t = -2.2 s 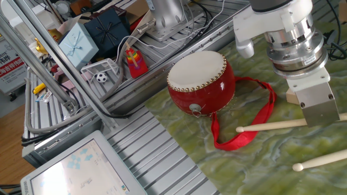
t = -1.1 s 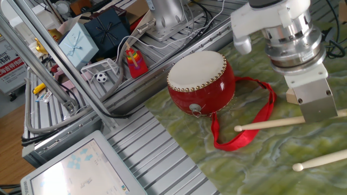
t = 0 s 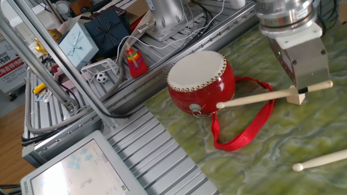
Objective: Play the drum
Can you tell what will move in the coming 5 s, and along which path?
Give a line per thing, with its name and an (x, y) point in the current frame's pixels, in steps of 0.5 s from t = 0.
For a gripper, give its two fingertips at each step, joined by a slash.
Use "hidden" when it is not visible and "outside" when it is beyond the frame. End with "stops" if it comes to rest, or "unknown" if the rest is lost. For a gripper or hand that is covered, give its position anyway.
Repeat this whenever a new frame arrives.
wooden drumstick: (275, 95) (278, 90) (283, 94) (287, 98) (294, 105) (298, 108) (283, 104) (257, 97) (234, 82) (215, 63) (219, 59)
robot gripper: (301, 88)/(304, 93) (304, 83)/(307, 88) (307, 83)/(313, 88) (309, 85)/(317, 89) (309, 88)/(319, 91) (307, 89)/(319, 91) (294, 86)/(305, 88) (273, 81)/(281, 84) (253, 69)/(259, 73) (235, 53)/(237, 57) (240, 50)/(243, 55)

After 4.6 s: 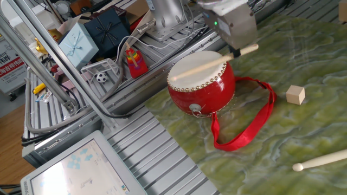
wooden drumstick: (215, 63) (220, 59) (224, 55) (225, 56) (227, 56) (230, 61) (233, 65) (218, 61) (201, 55) (197, 59) (196, 65)
robot gripper: (235, 53)/(237, 57) (241, 49)/(244, 54) (246, 47)/(250, 52) (246, 46)/(250, 51) (248, 46)/(252, 51) (250, 50)/(256, 54) (253, 54)/(260, 57) (237, 50)/(243, 55) (221, 45)/(224, 50) (217, 50)/(221, 54) (216, 55)/(220, 60)

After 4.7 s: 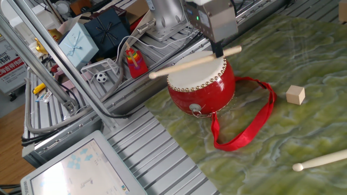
wooden drumstick: (196, 62) (197, 67) (197, 72) (202, 70) (207, 68) (208, 67) (208, 67) (205, 68) (203, 69) (200, 68) (196, 59)
robot gripper: (216, 53)/(220, 57) (217, 57)/(220, 62) (217, 62)/(221, 67) (222, 59)/(225, 64) (226, 56)/(229, 61) (227, 55)/(231, 60) (227, 56)/(230, 60) (224, 57)/(228, 62) (222, 58)/(226, 63) (219, 58)/(223, 63) (215, 47)/(219, 52)

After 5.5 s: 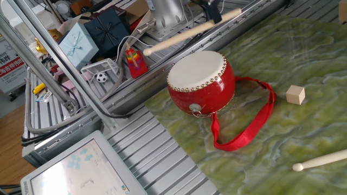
wooden drumstick: (193, 32) (208, 33) (224, 29) (227, 27) (217, 34) (220, 33) (228, 27) (228, 26) (229, 25) (222, 27) (215, 29)
robot gripper: (214, 18)/(219, 23) (226, 17)/(231, 22) (240, 10)/(245, 14) (242, 8)/(248, 11) (232, 17)/(237, 21) (234, 15)/(238, 18) (242, 6)/(246, 10) (242, 5)/(246, 8) (242, 3)/(247, 6) (235, 7)/(240, 10) (227, 12)/(232, 15)

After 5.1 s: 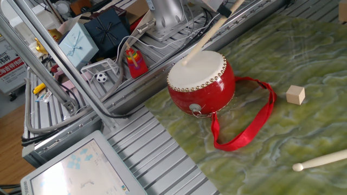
wooden drumstick: (214, 29) (229, 29) (229, 27) (229, 25) (229, 24) (224, 25) (217, 35) (210, 39) (205, 37) (216, 34) (232, 27)
robot gripper: (226, 12)/(230, 16) (241, 8)/(247, 11) (241, 6)/(246, 8) (240, 3)/(245, 6) (240, 2)/(245, 5) (234, 4)/(240, 6) (228, 17)/(233, 20) (222, 22)/(226, 26) (217, 20)/(221, 24) (226, 17)/(230, 21) (243, 5)/(249, 7)

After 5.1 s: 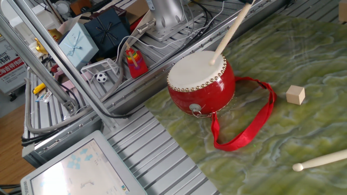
wooden drumstick: (235, 26) (225, 25) (212, 24) (209, 26) (214, 29) (230, 22) (231, 19) (223, 20) (206, 29) (210, 37) (213, 44)
robot gripper: (246, 2)/(252, 4) (236, 3)/(241, 6) (223, 5)/(228, 7) (220, 8)/(224, 11) (223, 11)/(228, 15) (239, 2)/(244, 4) (238, 0)/(244, 1) (232, 3)/(237, 4) (217, 11)/(222, 14) (220, 19)/(226, 22) (224, 27)/(229, 31)

